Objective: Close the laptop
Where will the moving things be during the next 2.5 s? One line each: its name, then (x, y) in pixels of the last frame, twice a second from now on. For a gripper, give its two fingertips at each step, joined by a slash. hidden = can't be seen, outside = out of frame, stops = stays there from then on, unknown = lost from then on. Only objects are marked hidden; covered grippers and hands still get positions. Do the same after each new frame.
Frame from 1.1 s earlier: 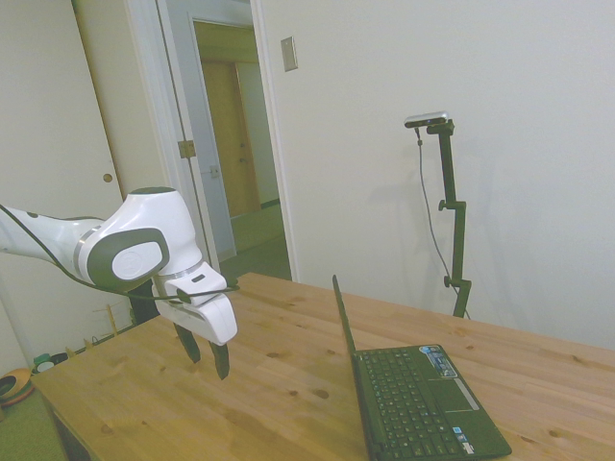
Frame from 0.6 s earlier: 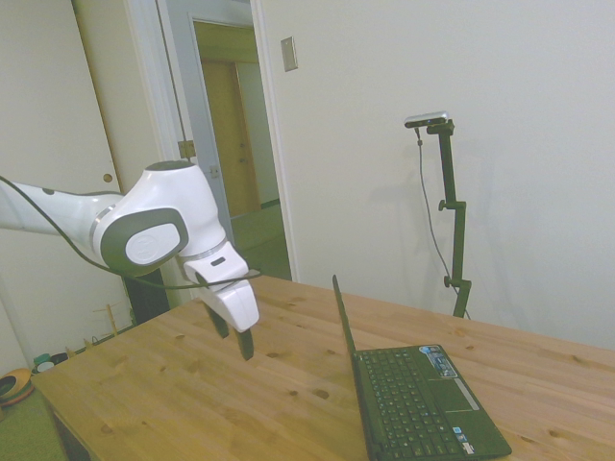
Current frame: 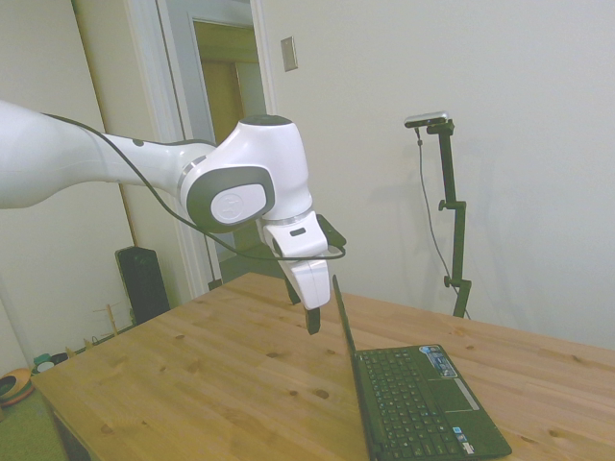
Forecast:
black laptop: (415, 390) (415, 390) (415, 390) (416, 389) (419, 390) (426, 396)
gripper: (311, 328)/(295, 301) (310, 320)/(300, 301) (317, 310)/(314, 301) (346, 323)/(346, 323) (398, 330)/(398, 330) (440, 363)/(440, 363)

